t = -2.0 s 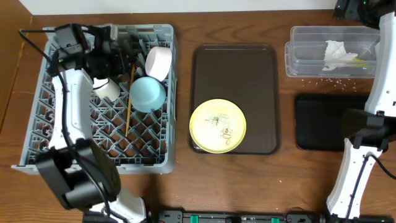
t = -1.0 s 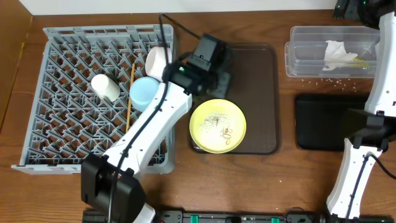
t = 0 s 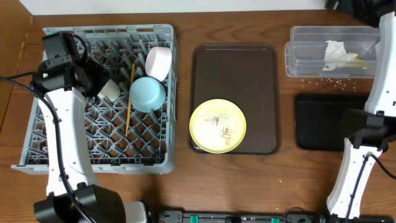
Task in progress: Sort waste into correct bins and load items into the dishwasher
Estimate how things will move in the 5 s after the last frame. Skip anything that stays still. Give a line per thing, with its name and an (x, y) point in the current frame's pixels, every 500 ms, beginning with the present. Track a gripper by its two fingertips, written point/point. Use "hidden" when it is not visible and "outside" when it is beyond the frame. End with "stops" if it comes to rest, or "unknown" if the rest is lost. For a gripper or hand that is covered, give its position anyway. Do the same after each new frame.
yellow plate: (218, 126) (218, 126) (218, 126) (218, 125) (231, 113) (241, 105) (243, 103) (245, 102) (243, 99) (239, 95) (236, 91)
rice and food scraps: (218, 126) (218, 126) (218, 126) (219, 126) (231, 114) (240, 106) (242, 105) (244, 104) (242, 102) (240, 99) (237, 96)
robot's right gripper: (319, 2)/(350, 13) (226, 73)/(244, 67) (224, 101)/(234, 94) (233, 104)/(243, 98) (250, 95)/(261, 88) (265, 78)/(279, 71) (202, 89)/(218, 81) (211, 101)/(223, 96) (217, 102)/(221, 100) (220, 101)/(220, 101) (215, 102)/(215, 102)

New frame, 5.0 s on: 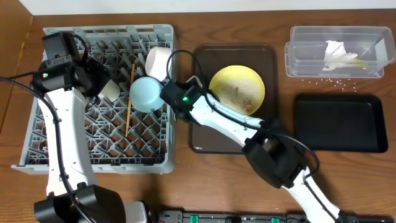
yellow plate: (236, 91) (241, 78) (302, 71) (337, 81) (349, 96) (349, 100) (342, 98) (343, 97) (343, 98) (345, 104) (342, 105)
rice and food scraps: (237, 96) (241, 84) (299, 75) (331, 85) (345, 105) (348, 117) (345, 115) (348, 113) (348, 113) (351, 120) (349, 124)
robot's right gripper: (215, 102)/(215, 102) (217, 87)/(217, 87) (275, 55)/(275, 55) (319, 59)/(319, 59) (347, 71)/(347, 71) (343, 71)/(343, 71) (335, 69)/(335, 69) (337, 68)/(337, 68) (338, 67)/(338, 67) (343, 77)/(343, 77) (346, 77)/(346, 77)

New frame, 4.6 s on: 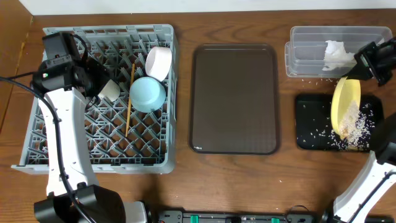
yellow plate: (346, 106) (341, 105) (337, 103) (336, 101) (337, 98) (339, 94) (340, 90) (315, 74) (278, 47) (198, 30) (149, 34)
rice and food scraps: (351, 123) (348, 125) (345, 126) stops
robot's right gripper: (344, 78)/(344, 78) (346, 78)/(346, 78) (345, 76)/(345, 76) (344, 73)/(344, 73) (346, 73)/(346, 73) (353, 70)/(353, 70) (351, 65)/(351, 65) (337, 56)/(337, 56) (275, 26)/(275, 26) (189, 21)/(189, 21) (140, 41)/(140, 41)

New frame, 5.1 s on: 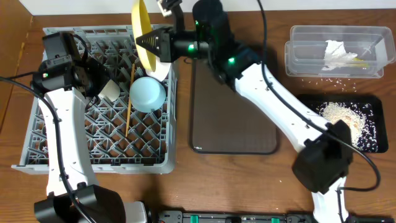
yellow plate: (144, 35) (136, 38) (128, 40) (129, 46) (132, 53) (126, 53) (117, 51) (116, 51) stops
robot's left gripper: (85, 100)/(103, 76) (85, 100)/(102, 76) (87, 108)/(106, 85) (87, 109)/(107, 87) (88, 111)/(108, 89) (87, 108)/(107, 85) (98, 81)/(115, 67) (120, 48)/(143, 44) (131, 55)/(150, 53) (130, 56)/(145, 55) (135, 58)/(141, 57)
robot's right gripper: (139, 43)/(139, 43) (136, 52)/(136, 52) (127, 54)/(127, 54) (128, 62)/(128, 62) (130, 66)/(130, 66) (129, 75)/(135, 69) (146, 54)/(156, 49) (234, 32)/(257, 40) (298, 34)/(326, 44) (301, 36)/(329, 47) (301, 37)/(329, 47)

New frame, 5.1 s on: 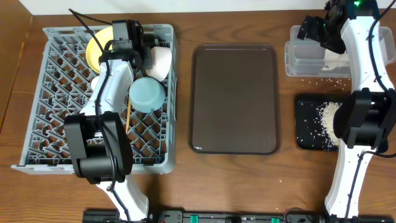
yellow plate: (113, 51) (116, 55) (126, 59) (123, 56) (123, 56) (122, 56) (120, 56) (119, 56) (118, 55) (122, 56) (123, 56)
robot's left gripper: (136, 58)/(140, 58) (137, 51)/(138, 51) (130, 40)/(131, 39) (117, 54)/(135, 49) (131, 63)/(148, 62) (133, 66)/(148, 67) (138, 65)/(144, 65) (139, 63)/(140, 63) (141, 57)/(142, 57) (136, 40)/(137, 40) (112, 41)/(118, 38)

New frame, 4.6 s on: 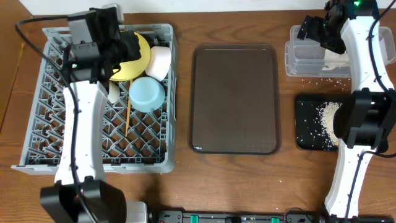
robot's left gripper: (135, 38)/(136, 38) (96, 42)/(107, 35) (93, 56)/(104, 49) (88, 65)/(98, 57) (93, 70)/(103, 63) (98, 67)/(99, 66) (96, 64)/(97, 63) (88, 55)/(90, 54) (92, 66)/(103, 58) (96, 63)/(107, 56) (101, 58)/(102, 57)

